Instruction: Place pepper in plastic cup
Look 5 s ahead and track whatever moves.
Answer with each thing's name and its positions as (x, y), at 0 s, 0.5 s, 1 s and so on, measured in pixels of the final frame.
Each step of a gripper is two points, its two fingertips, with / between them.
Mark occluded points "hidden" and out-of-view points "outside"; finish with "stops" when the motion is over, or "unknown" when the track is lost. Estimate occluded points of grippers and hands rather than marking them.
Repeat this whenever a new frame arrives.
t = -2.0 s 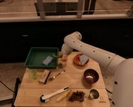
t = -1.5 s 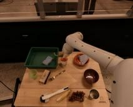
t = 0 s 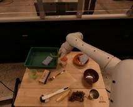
green chili pepper: (56, 56) (50, 57) (44, 60) (42, 64) (41, 66) (39, 68) (38, 70) (38, 70) (39, 70) stops
robot's right gripper: (60, 57)/(59, 56) (54, 58)/(53, 57) (48, 60)/(47, 59) (45, 63)/(45, 63) (43, 65)/(42, 65) (41, 68)/(40, 67) (41, 69)/(40, 68) (41, 69)/(40, 69) (42, 70)/(40, 69) (43, 71)/(40, 69) (44, 71)/(40, 69)

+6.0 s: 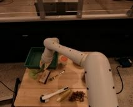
green chili pepper: (40, 70) (39, 71) (35, 70) (31, 72) (29, 73) (28, 75) (28, 76) (29, 75) (31, 73) (30, 74) (29, 75)
robot's right gripper: (46, 72)/(40, 68) (42, 70)/(41, 69) (38, 68)/(37, 68) (33, 70)/(32, 69) (30, 73)/(29, 72) (30, 74)/(29, 74) (34, 75)/(25, 74) (37, 75)/(22, 73) (37, 75)/(22, 73) (37, 75)/(22, 72) (37, 74)/(22, 71)

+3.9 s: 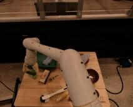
green chili pepper: (31, 73) (30, 74) (29, 75) stops

